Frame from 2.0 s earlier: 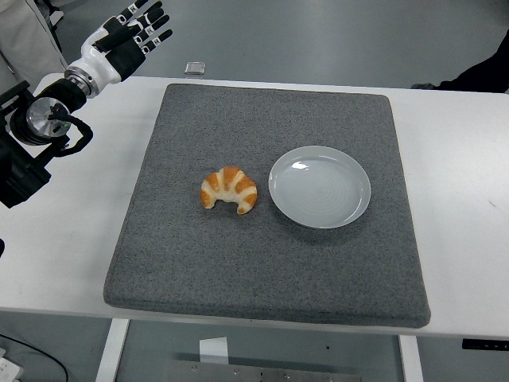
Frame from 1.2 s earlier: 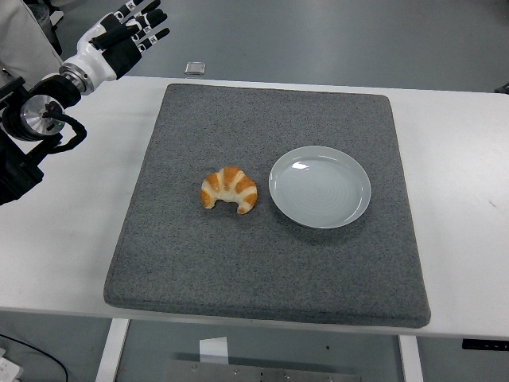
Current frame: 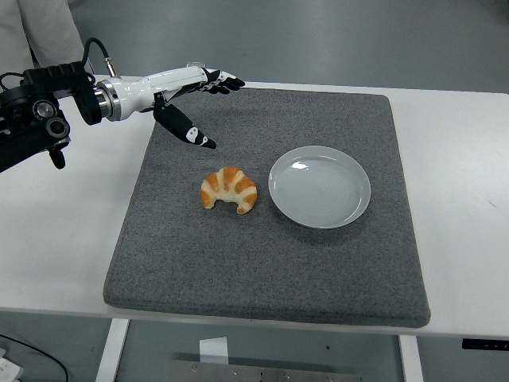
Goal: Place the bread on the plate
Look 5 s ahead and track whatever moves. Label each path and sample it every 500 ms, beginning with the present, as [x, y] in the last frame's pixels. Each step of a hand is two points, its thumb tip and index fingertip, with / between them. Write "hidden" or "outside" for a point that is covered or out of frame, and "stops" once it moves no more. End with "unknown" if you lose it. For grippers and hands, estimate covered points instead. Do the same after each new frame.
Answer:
croissant bread: [229, 189] [229, 189] [229, 189] [229, 189] [229, 189] [229, 189] [229, 184] [234, 141] [251, 100] [288, 94] [315, 109]
black and white robot hand: [215, 146]/[243, 84] [208, 177]/[240, 131] [230, 209]/[265, 157] [229, 213]/[263, 164] [230, 212]/[263, 167] [233, 205]/[256, 183] [234, 199]/[256, 179] [237, 156]/[262, 137] [255, 116]/[281, 95] [292, 111]/[320, 90] [318, 126]/[347, 105]

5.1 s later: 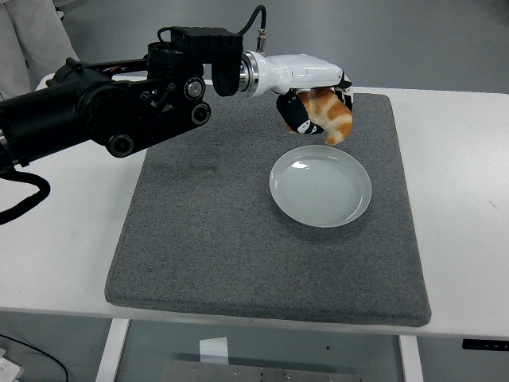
croissant bread: [320, 113] [322, 149] [313, 165] [314, 178] [313, 182] [313, 184] stops
black and white robot hand: [323, 130]/[352, 109] [325, 165]/[352, 146] [315, 179]/[340, 163] [316, 191]/[340, 175] [315, 195]/[339, 179] [316, 197]/[340, 181] [311, 202]/[352, 164] [316, 188]/[356, 134] [304, 138]/[329, 78] [265, 63]/[264, 16] [214, 12]/[197, 0]

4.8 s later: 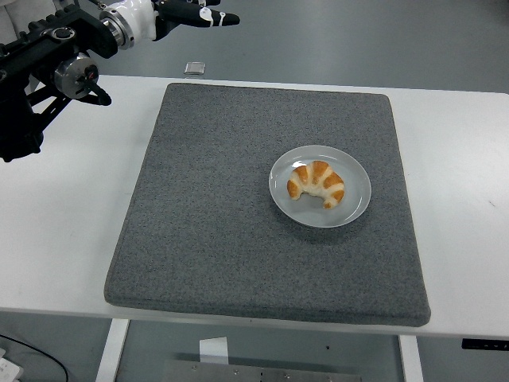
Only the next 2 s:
black and white robot hand: [239, 20]/[223, 0] [175, 0]/[156, 0] [160, 4]/[144, 0] [150, 25]/[138, 2] [152, 17]/[138, 0]

